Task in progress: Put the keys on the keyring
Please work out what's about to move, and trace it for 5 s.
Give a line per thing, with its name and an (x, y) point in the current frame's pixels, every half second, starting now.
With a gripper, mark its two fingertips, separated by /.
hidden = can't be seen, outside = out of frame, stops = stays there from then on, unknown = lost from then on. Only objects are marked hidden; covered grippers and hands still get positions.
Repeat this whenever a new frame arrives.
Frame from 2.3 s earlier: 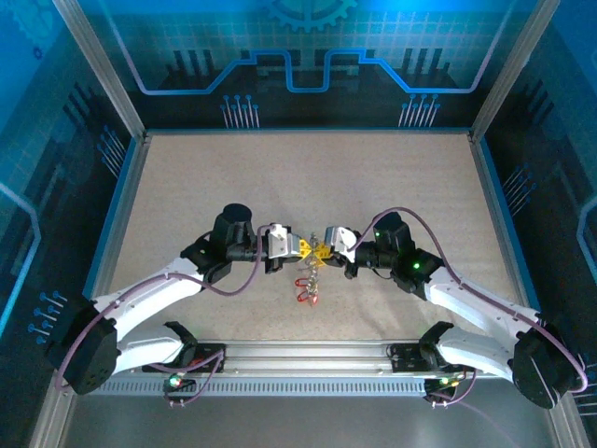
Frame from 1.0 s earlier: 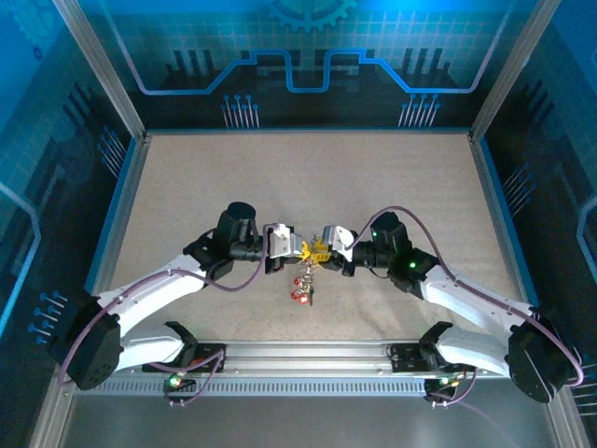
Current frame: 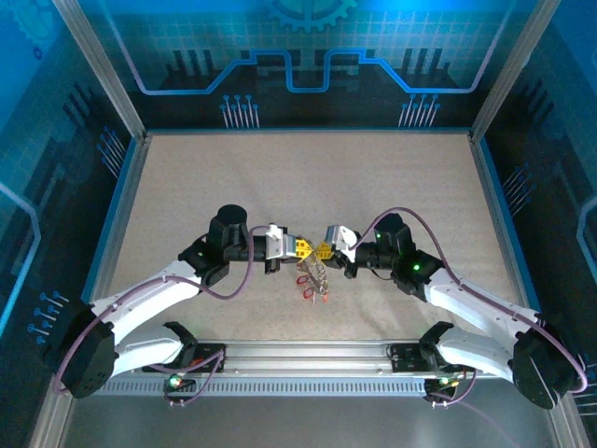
robot's left gripper: (311, 250)/(311, 251) (311, 250)/(311, 251) (311, 250)/(311, 251) (311, 250)/(311, 251) (309, 253)/(309, 254) (308, 258)/(308, 259) (308, 265)/(308, 266) (308, 257)/(308, 258) stops
robot's right gripper: (316, 253)/(316, 251) (321, 255)/(323, 244) (318, 258)/(319, 248) (317, 252)/(317, 252) (313, 251)/(313, 251) (312, 256)/(312, 256) (315, 257)/(315, 257) (322, 264)/(323, 255) (310, 270)/(312, 257) (309, 264)/(311, 257) (315, 260)/(315, 259)

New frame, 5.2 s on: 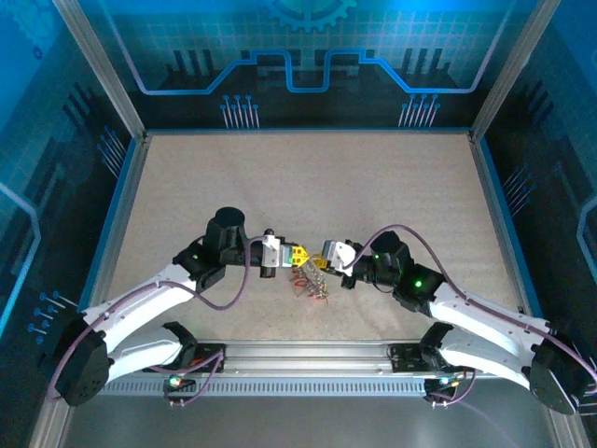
large metal keyring with tagged keys: (311, 273) (308, 272) (309, 267) (316, 262) (322, 254) (321, 249) (321, 245) (323, 244) (327, 246) (331, 248) (332, 248)
robot's left gripper: (308, 257)/(308, 258) (309, 257)/(309, 258) (310, 254)/(310, 255) (311, 247)/(311, 258) (306, 235)/(308, 251) (277, 203)/(292, 225) (241, 187)/(268, 204) (241, 189)/(269, 206) (242, 192)/(271, 210) stops
robot's right gripper: (317, 259)/(317, 258) (323, 254)/(323, 254) (320, 246)/(320, 246) (324, 234)/(324, 234) (331, 222)/(331, 222) (344, 216)/(344, 216) (334, 216)/(334, 216) (349, 217)/(349, 217) (363, 229)/(363, 228) (375, 237)/(375, 237) (380, 235)/(383, 227)

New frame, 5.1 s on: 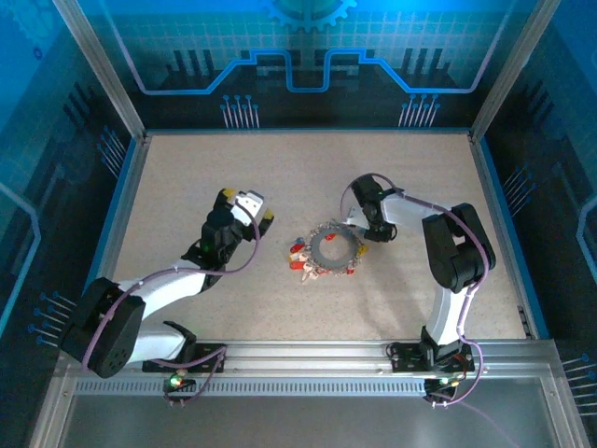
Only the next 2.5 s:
robot's left gripper: (235, 192)/(265, 209) (208, 194)/(241, 203) (200, 204)/(232, 208) (194, 207)/(225, 207) stops
robot's right gripper: (382, 235)/(385, 226) (379, 205)/(406, 183) (392, 216)/(425, 212) (388, 209)/(419, 205) stops

